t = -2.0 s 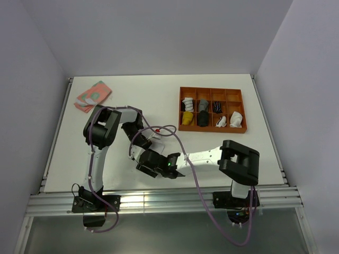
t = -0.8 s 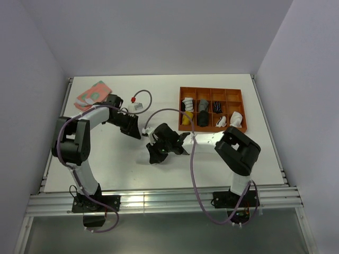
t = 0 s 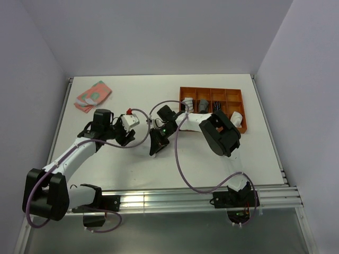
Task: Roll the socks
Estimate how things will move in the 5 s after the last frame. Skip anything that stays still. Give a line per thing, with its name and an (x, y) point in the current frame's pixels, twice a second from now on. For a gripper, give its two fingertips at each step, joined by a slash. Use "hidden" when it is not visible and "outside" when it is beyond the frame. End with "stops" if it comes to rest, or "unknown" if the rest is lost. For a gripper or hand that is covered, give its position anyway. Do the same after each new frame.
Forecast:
white sock: (147, 151) (148, 150) (149, 148) (150, 148) (151, 148) (153, 148) (153, 151) (149, 159) (144, 165) stops
robot's left gripper: (129, 129)/(135, 138) (138, 140)/(140, 157) (145, 143)/(146, 159) (146, 146)/(147, 157) (148, 149)/(148, 152) (148, 150)/(148, 153) (147, 154)/(148, 156) (143, 165)/(144, 166) (138, 170)/(139, 171) stops
robot's right gripper: (151, 154)/(152, 154) (153, 154)/(154, 154) (153, 154)/(154, 154) (153, 154)/(154, 154) (155, 154)/(156, 154) (160, 142)/(165, 141) (171, 135)/(176, 135) (177, 137)/(182, 136) (151, 161)/(157, 155) (144, 171)/(149, 162) (144, 172)/(147, 166)

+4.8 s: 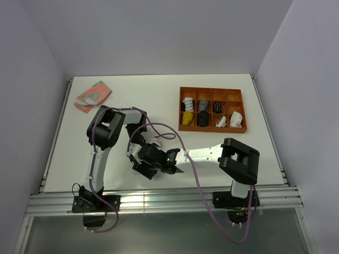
white sock: (142, 167) (142, 165) (143, 162) (145, 161) (147, 161) (148, 160) (149, 159) (149, 159) (150, 159) (152, 158) (154, 158)
robot's left gripper: (137, 170)/(138, 170) (137, 167)/(139, 167) (140, 146)/(142, 145) (123, 128)/(127, 130) (130, 134)/(136, 146) (138, 142)/(140, 156) (144, 150)/(144, 165) (147, 155)/(147, 167) (149, 156)/(148, 166) (152, 156)/(151, 163) (155, 154)/(155, 159)
robot's right gripper: (143, 174)/(147, 164) (145, 169)/(146, 168) (145, 166)/(146, 165) (148, 163)/(149, 163) (151, 161)/(152, 161) (152, 160)/(153, 160) (151, 160)/(152, 160) (151, 160)/(152, 160) (151, 160)/(152, 160) (153, 160)/(154, 160) (156, 154)/(160, 154)

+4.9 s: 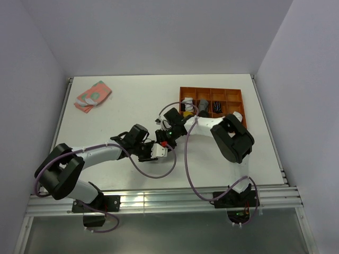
white sock: (154, 158) (157, 157) (157, 159) (156, 162) (155, 164) (154, 167) hidden hidden hidden hidden hidden
robot's left gripper: (155, 154)/(155, 160) (157, 154)/(157, 159) (157, 160)/(156, 163) (156, 162)/(156, 164) (156, 163)/(156, 165) (153, 169)/(153, 170) (150, 172)/(151, 172) (150, 172)/(151, 172) (149, 172)/(150, 173) (148, 170)/(149, 171) (148, 164)/(150, 165)
robot's right gripper: (156, 155)/(160, 155) (164, 146)/(169, 146) (177, 144)/(184, 145) (188, 144)/(194, 145) (172, 156)/(178, 154) (155, 167)/(161, 159) (152, 176)/(157, 166) (151, 180)/(155, 168) (152, 178)/(155, 168) (153, 173)/(153, 172) (152, 171)/(154, 168)

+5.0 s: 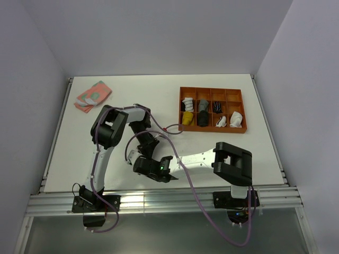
white sock: hidden hidden hidden (161, 151) (178, 122) hidden hidden hidden hidden hidden hidden
robot's left gripper: (148, 164)/(150, 165) (145, 155)/(146, 156) (137, 141)/(138, 142) (129, 131)/(131, 132) (129, 131)/(130, 132) (129, 127)/(130, 127) stops
robot's right gripper: (152, 171)/(154, 168) (153, 170)/(154, 167) (157, 167)/(159, 165) (165, 153)/(167, 151) (181, 127)/(184, 126) (221, 102)/(224, 102) (240, 108)/(243, 108) (242, 107)/(245, 107) (239, 108)/(241, 108) (233, 111)/(236, 112) (231, 112)/(234, 113)

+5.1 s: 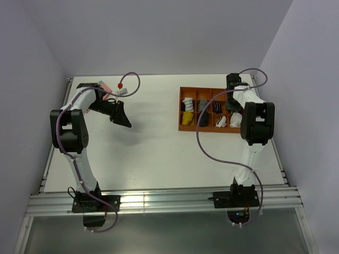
orange compartment tray: (212, 110) (208, 110) (205, 111) (205, 111) (205, 111) stops
robot's right gripper: (231, 113)/(234, 113) (225, 113)/(228, 114) (222, 113)/(224, 114) (222, 113)/(224, 115) (222, 113)/(225, 115) (223, 113)/(227, 116) (225, 114)/(230, 117) (226, 115)/(231, 117) (226, 117)/(230, 118) (225, 115)/(231, 118) (225, 114)/(234, 118)

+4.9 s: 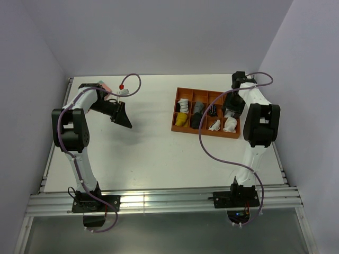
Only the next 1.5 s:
robot's left gripper: (132, 126)/(132, 127) (132, 125)/(132, 125) (126, 113)/(128, 114) (122, 107)/(125, 109)
robot's right gripper: (225, 114)/(234, 118) (227, 107)/(237, 111) (215, 97)/(228, 101) (196, 120)/(213, 121)

